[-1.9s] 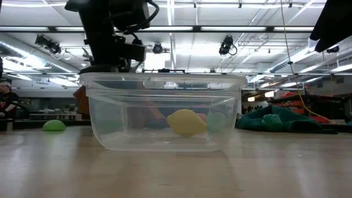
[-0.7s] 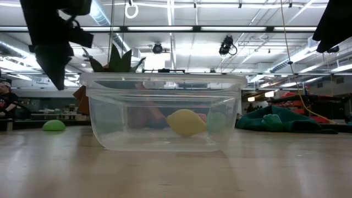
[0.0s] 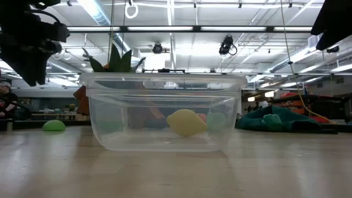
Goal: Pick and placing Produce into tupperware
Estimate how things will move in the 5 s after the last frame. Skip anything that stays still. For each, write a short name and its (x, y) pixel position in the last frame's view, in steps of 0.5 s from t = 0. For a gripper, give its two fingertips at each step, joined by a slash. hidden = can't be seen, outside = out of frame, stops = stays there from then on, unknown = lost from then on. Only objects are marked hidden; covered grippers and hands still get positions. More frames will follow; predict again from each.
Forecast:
robot's left gripper: (42, 83)/(34, 85) (56, 92)/(54, 92) (51, 102)/(65, 103) (47, 101)/(75, 101) (45, 110)/(74, 111) (42, 116)/(71, 117) (28, 128)/(61, 129) (32, 128)/(63, 128) (37, 123)/(65, 124) (33, 131)/(62, 131) (36, 131)/(59, 131)
robot's right gripper: (313, 36)/(317, 48) (312, 35)/(316, 48) (313, 35)/(316, 47) (313, 33)/(315, 46) (314, 33)/(314, 46) (316, 32)/(316, 45) (316, 30)/(316, 44) (319, 29)/(319, 44) (318, 26)/(318, 42) stops

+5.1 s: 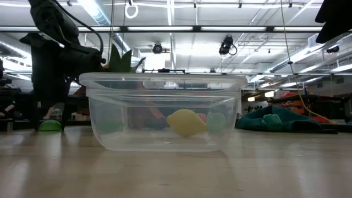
light green lettuce leaf: (50, 126) (63, 116) (76, 106) (87, 99) (94, 104) (104, 111) (107, 114) (110, 119) (113, 119) (126, 105) (141, 79)
light green lettuce leaf: (110, 126) (110, 126) (110, 126) (110, 126) (110, 126) (110, 126) (110, 126) (110, 126) (113, 124) (128, 110) (144, 84)
robot's left gripper: (37, 130)/(60, 130) (44, 125)/(66, 125) (60, 118)/(82, 114) (82, 102)/(101, 100) (92, 107)/(109, 105) (97, 109)/(113, 108) (99, 109)/(114, 109) (99, 119)/(114, 119) (100, 120)/(115, 120) (122, 105)/(136, 102) (137, 85)/(152, 77)

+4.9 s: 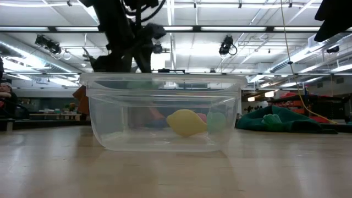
light green lettuce leaf: (140, 84) (145, 59) (159, 47) (171, 54) (171, 83) (162, 95) (158, 95) (154, 94) (152, 103) (148, 113) (141, 119)
light green lettuce leaf: (143, 89) (150, 65) (165, 55) (178, 62) (173, 93) (166, 102) (163, 102) (160, 102) (158, 114) (156, 125) (152, 127)
robot's left gripper: (136, 89)/(150, 82) (140, 66)/(156, 52) (146, 52)/(165, 30) (165, 69)/(186, 45) (156, 97)/(177, 81) (149, 100)/(169, 87) (147, 101)/(168, 86) (143, 99)/(163, 82) (142, 114)/(163, 99) (141, 114)/(165, 97) (149, 99)/(174, 78)
robot's right gripper: (317, 22)/(316, 39) (318, 22)/(316, 39) (319, 22)/(316, 39) (322, 18)/(319, 37) (323, 16)/(319, 35) stops

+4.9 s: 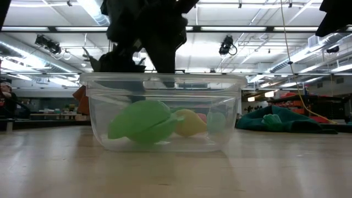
dark green bell pepper: (272, 123) (272, 123) (272, 123) (272, 123) (272, 123) (272, 123) (272, 123) (272, 123) (272, 123) (272, 122) (264, 102)
robot's left gripper: (144, 106)/(170, 86) (190, 54)/(211, 32) (191, 59)/(207, 45) (181, 64)/(195, 53) (175, 41)/(184, 29) (158, 35)/(165, 24) (141, 26)/(148, 17) (137, 26)/(144, 19) stops
robot's right gripper: (323, 13)/(318, 34) (323, 13)/(318, 34) (323, 13)/(319, 34) (289, 27)/(293, 43) (264, 67)/(272, 72) (258, 82)/(269, 84) (262, 101)/(279, 104) (258, 114)/(276, 115) (260, 126)/(277, 125) (262, 125)/(274, 124) (254, 103)/(264, 106)

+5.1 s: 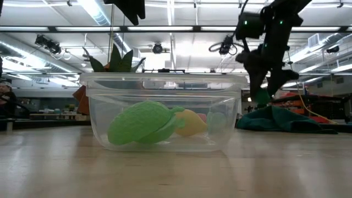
dark green bell pepper: (262, 97) (266, 71) (246, 48) (191, 24) (178, 49) (182, 72) (186, 96) (191, 112) (194, 125) stops
robot's left gripper: (137, 25)/(143, 20) (133, 26)/(138, 20) (118, 25)/(123, 21) (104, 6)/outside outside stops
robot's right gripper: (252, 97)/(262, 100) (254, 70)/(262, 77) (238, 46)/(244, 59) (186, 20)/(189, 33) (172, 44)/(173, 57) (177, 74)/(178, 86) (179, 94)/(181, 104) (184, 113)/(185, 121) (187, 109)/(187, 120) (183, 56)/(182, 70) (217, 55)/(219, 61)

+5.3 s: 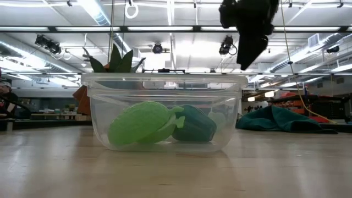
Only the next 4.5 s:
green lime: (216, 122) (216, 122) (216, 122) (216, 122) (216, 122) (217, 119) (218, 111) (219, 102) (229, 66) (210, 52)
robot's right gripper: (237, 63)/(241, 69) (233, 85)/(229, 85) (235, 110)/(225, 107) (228, 117)/(220, 114) (221, 123)/(215, 121) (216, 125)/(212, 123) (215, 124)/(213, 123) (217, 115)/(215, 114) (225, 66)/(222, 72) (212, 45)/(207, 58)

